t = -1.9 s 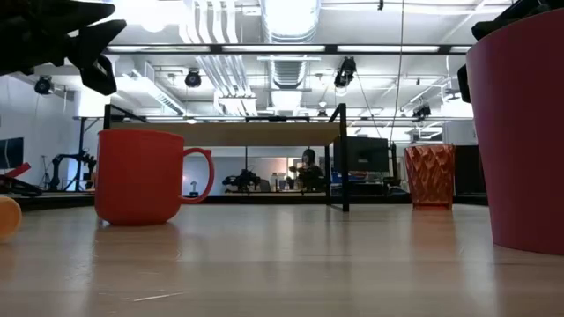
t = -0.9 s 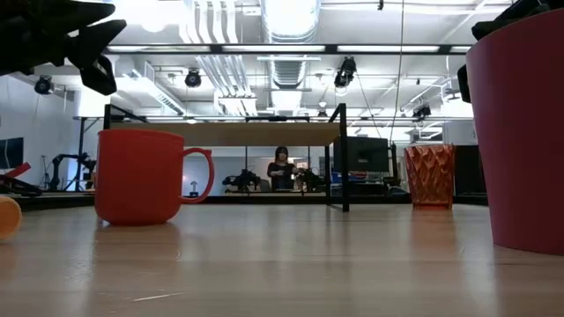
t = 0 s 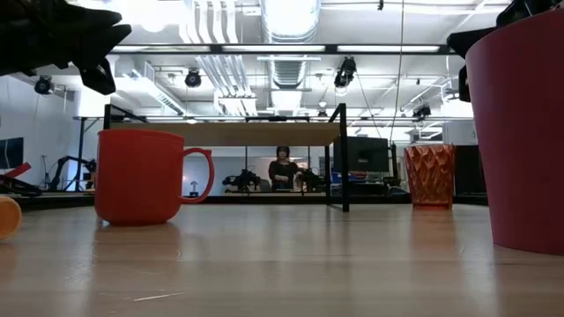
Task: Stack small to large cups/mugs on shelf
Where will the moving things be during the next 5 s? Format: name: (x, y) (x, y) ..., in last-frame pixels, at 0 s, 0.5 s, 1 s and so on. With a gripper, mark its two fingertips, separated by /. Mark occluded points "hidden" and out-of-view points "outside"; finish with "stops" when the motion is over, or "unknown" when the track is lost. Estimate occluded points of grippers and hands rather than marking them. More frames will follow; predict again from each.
red mug: (148, 177) (148, 177) (148, 177) (148, 177) (148, 177) (148, 177) (148, 177) (147, 176) (150, 135) (158, 56) (163, 72)
robot's left gripper: (129, 31)/(122, 23) outside outside outside outside (159, 8)/outside (148, 116)/(146, 108) (154, 149)/(152, 145) (125, 145)/(125, 145) (173, 19)/(173, 19) (187, 57)/(187, 57)
robot's right gripper: (448, 40)/(448, 40) outside outside outside outside outside outside outside stops

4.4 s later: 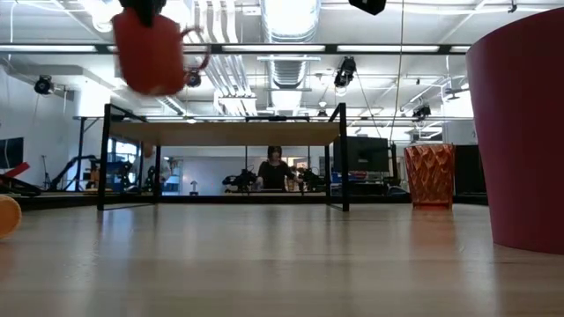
red mug: (157, 53) (162, 69) (167, 85) (172, 100) stops
robot's left gripper: (157, 29)/(157, 29) (186, 47)/(186, 47) (187, 75)/(187, 75) (174, 91)/(174, 91) (173, 93)/(174, 92) (198, 69)/(201, 66) (245, 6)/(247, 0) outside stops
robot's right gripper: outside outside outside outside outside (380, 13)/(380, 21) (431, 87)/(431, 89) (412, 127)/(414, 128) (432, 133)/(434, 135) (421, 142)/(424, 142) (424, 152)/(428, 152)

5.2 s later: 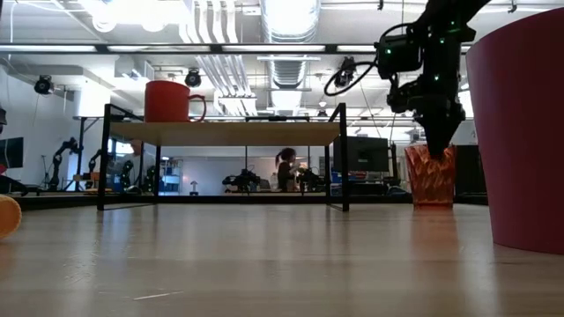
orange textured glass: (431, 176) (389, 115) (333, 86) (287, 69) (280, 91) (279, 93) (278, 94) stops
robot's left gripper: outside outside outside (210, 22)/(213, 18) stops
robot's right gripper: (432, 159)/(434, 159) (383, 90)/(383, 90) (343, 38)/(343, 39) (286, 44)/(286, 44) (280, 64)/(280, 64) (278, 64)/(278, 64) (276, 75)/(277, 76) (276, 76)/(277, 78) (271, 54)/(273, 56) (308, 70)/(308, 70) (302, 97)/(302, 97)

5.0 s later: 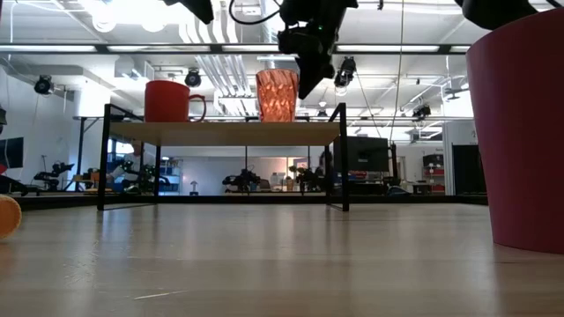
orange textured glass: (277, 97) (260, 96) (247, 96) stops
robot's left gripper: (210, 24)/(212, 21) (213, 22)/(215, 19) (215, 20)/(218, 16) (256, 2)/outside outside outside (459, 31)/(476, 11) (442, 53)/(459, 35) (447, 70)/(464, 52) (467, 49)/(487, 28) (461, 63)/(480, 43)
robot's right gripper: (302, 97)/(302, 97) (273, 90)/(273, 90) (320, 82)/(320, 82) (365, 26)/(365, 26) (419, 48)/(419, 48) (461, 77)/(461, 77) (485, 90)/(485, 90) (470, 91)/(470, 91) (467, 91)/(467, 91) stops

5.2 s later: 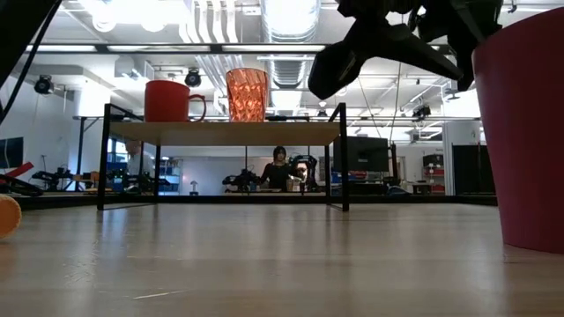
tall maroon cup: (544, 132) (528, 124) (500, 86) (389, 33) (294, 37) (281, 66) (282, 72) (291, 86) (293, 92) (295, 92) (303, 93)
robot's left gripper: (458, 72)/(477, 53) (447, 84)/(466, 67) (447, 87)/(448, 86) (335, 10)/(335, 10) (281, 22)/(281, 22) (272, 48)/(272, 48) (277, 60)/(277, 60) (287, 72)/(287, 72) (285, 76)/(285, 76) (285, 77)/(286, 77) (296, 66)/(298, 65)
robot's right gripper: (461, 91)/(461, 91) (460, 91)/(460, 91) (459, 91)/(459, 91) (455, 90)/(455, 90) (427, 96)/(427, 96) (429, 123)/(429, 123) (398, 115)/(398, 115) stops

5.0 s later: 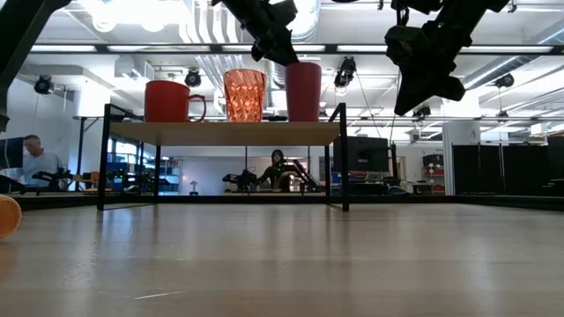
robot's left gripper: (296, 66)/(298, 65) (288, 17)/(290, 15) outside outside outside outside outside outside outside outside outside
robot's right gripper: (397, 114)/(397, 114) (388, 99)/(388, 99) outside outside outside outside outside outside outside (457, 6)/(457, 6) (456, 15)/(456, 15)

